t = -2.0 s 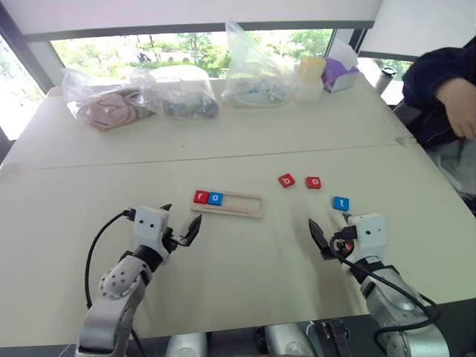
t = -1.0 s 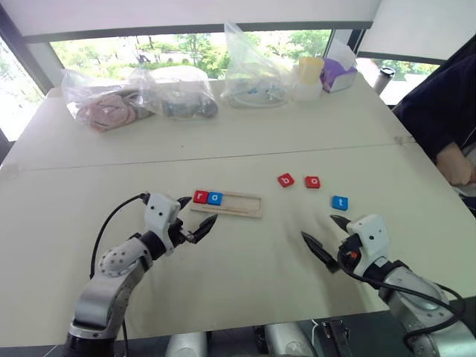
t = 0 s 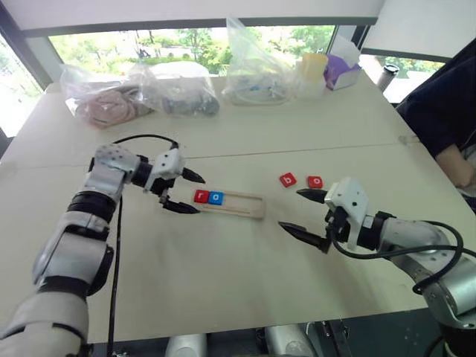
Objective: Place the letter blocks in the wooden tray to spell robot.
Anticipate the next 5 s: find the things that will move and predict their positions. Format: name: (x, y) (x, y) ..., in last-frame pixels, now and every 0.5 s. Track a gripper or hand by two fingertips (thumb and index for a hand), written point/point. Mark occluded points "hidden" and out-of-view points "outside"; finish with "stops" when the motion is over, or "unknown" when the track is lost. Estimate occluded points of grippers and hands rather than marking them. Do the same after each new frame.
wooden tray: (228, 203) (227, 202) (231, 204) (236, 207) (243, 210) (251, 221) (259, 231) (263, 237) (265, 240) (260, 240) (255, 241)
red letter r block: (202, 196) (201, 196) (205, 198) (209, 200) (216, 204) (224, 217) (231, 231) (234, 235) (236, 237) (229, 238) (225, 239)
blue letter o block: (216, 198) (215, 197) (219, 199) (223, 201) (231, 205) (238, 218) (246, 230) (250, 234) (251, 237) (245, 238) (240, 238)
left gripper: (206, 183)/(201, 212) (205, 187)/(199, 215) (209, 189)/(204, 216) (213, 191)/(208, 217) (220, 195)/(216, 219) (226, 207)/(226, 234) (231, 219)/(235, 248) (234, 223)/(238, 253) (237, 225)/(240, 256) (227, 225)/(229, 260) (198, 216)/(203, 249)
right gripper: (277, 222)/(295, 191) (275, 230)/(295, 201) (276, 230)/(296, 200) (276, 229)/(297, 199) (277, 229)/(297, 199) (276, 229)/(296, 198) (274, 228)/(295, 198) (276, 228)/(295, 196) (274, 225)/(295, 194) (271, 213)/(292, 186) (269, 190)/(291, 174)
human hand: (474, 173)/(469, 186) (472, 172)/(467, 185) (473, 176)/(469, 189) (474, 180)/(471, 193) (475, 183)/(473, 196) (475, 183)/(473, 196) (475, 184)/(474, 196) (475, 184)/(474, 196) (475, 184)/(474, 196) (469, 174)/(465, 187) (464, 169)/(459, 182)

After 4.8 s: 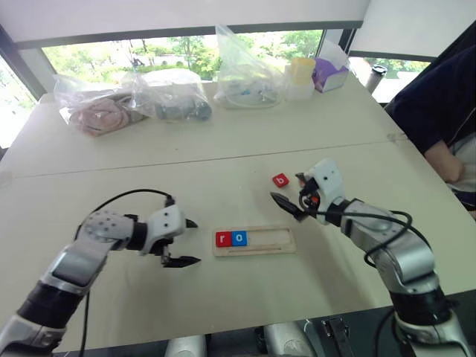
red letter b block: (280, 180) (284, 181) (286, 184) (315, 214) (321, 227) (320, 232) (320, 232) (303, 223) (273, 233) (264, 235) (263, 235)
red letter o block: (306, 181) hidden hidden (315, 181) stops
left gripper: (199, 227)/(202, 260) (196, 201)/(204, 232) (197, 192)/(207, 223) (207, 197)/(213, 230) (211, 197)/(217, 230) (213, 197)/(219, 230) (216, 199)/(221, 233) (214, 210)/(215, 247) (216, 214)/(216, 254) stops
right gripper: (270, 193)/(295, 175) (267, 186)/(286, 172) (274, 186)/(286, 176) (306, 216)/(317, 206) (307, 224)/(326, 211) (307, 231)/(326, 211) (314, 242)/(320, 219) (301, 232)/(303, 214) (273, 242)/(273, 224) (264, 244)/(265, 226) (263, 244)/(263, 226)
human hand: (463, 168)/(457, 181) (466, 170)/(461, 183) (468, 170)/(462, 183) (473, 173)/(467, 186) (474, 173)/(469, 187) stops

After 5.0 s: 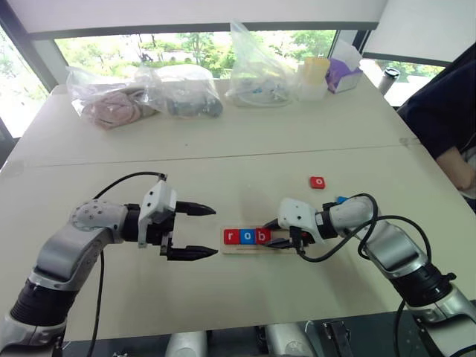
red letter o block: (318, 182) (316, 182) (316, 182) (316, 181) (322, 195) (329, 221) (333, 235) (334, 236) (333, 236) (310, 235) (287, 235)
left gripper: (216, 213)/(219, 251) (219, 213)/(221, 251) (222, 212)/(225, 251) (223, 211)/(226, 249) (225, 210)/(227, 248) (226, 211)/(228, 249) (226, 210)/(229, 248) (226, 208)/(229, 246) (227, 209)/(230, 248) (228, 211)/(230, 250) (227, 213)/(230, 252)
right gripper: (263, 244)/(263, 226) (261, 254)/(260, 219) (287, 200)/(298, 182) (303, 182)/(316, 172) (313, 198)/(323, 188) (319, 223)/(330, 213) (315, 230)/(334, 218) (323, 243)/(336, 218) (330, 248)/(335, 225) (308, 244)/(310, 227) (286, 244)/(287, 227)

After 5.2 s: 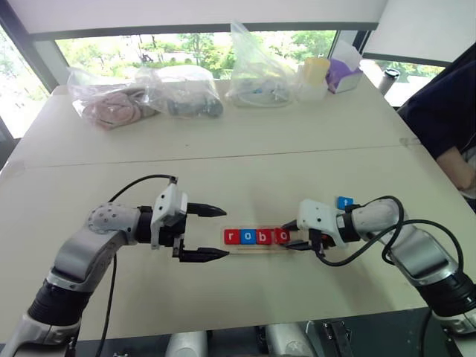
blue letter t block: (345, 204) (345, 204) (345, 204) hidden hidden (346, 204) (344, 203) (342, 201) (334, 216) (326, 237) (326, 238)
left gripper: (227, 213)/(230, 253) (227, 212)/(231, 251) (227, 211)/(231, 250) (228, 211)/(231, 251) (229, 211)/(232, 250) (231, 210)/(234, 248) (232, 210)/(235, 248) (234, 208)/(238, 247) (235, 209)/(239, 247) (236, 209)/(239, 248) (233, 210)/(236, 249)
right gripper: (281, 245)/(282, 227) (279, 244)/(279, 226) (278, 248)/(276, 213) (277, 217)/(286, 187) (279, 217)/(289, 188) (300, 191)/(321, 169) (328, 201)/(346, 190) (332, 204)/(345, 194) (321, 219)/(337, 207) (306, 238)/(328, 222) (314, 243)/(327, 226)
human hand: (475, 176)/(471, 190) (475, 176)/(471, 190) (475, 176)/(471, 190) (475, 176)/(471, 190) (475, 176)/(470, 189) (475, 177)/(472, 191) (474, 175)/(469, 188) (468, 172)/(463, 185) stops

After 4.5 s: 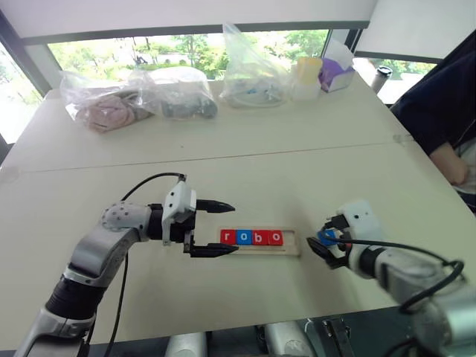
blue letter t block: (326, 237) (326, 238) (326, 239) (316, 238) (303, 238) (293, 239) (293, 239) (293, 239) (293, 239) (291, 239) (288, 239)
right gripper: (306, 238)/(328, 222) (314, 243)/(327, 226) (322, 247)/(325, 230) (314, 247)/(316, 230) (302, 247)/(303, 230) (292, 247)/(292, 230) (289, 251)/(291, 228) (295, 250)/(298, 218) (307, 239)/(311, 209) (300, 240)/(305, 212) (296, 241)/(300, 212)

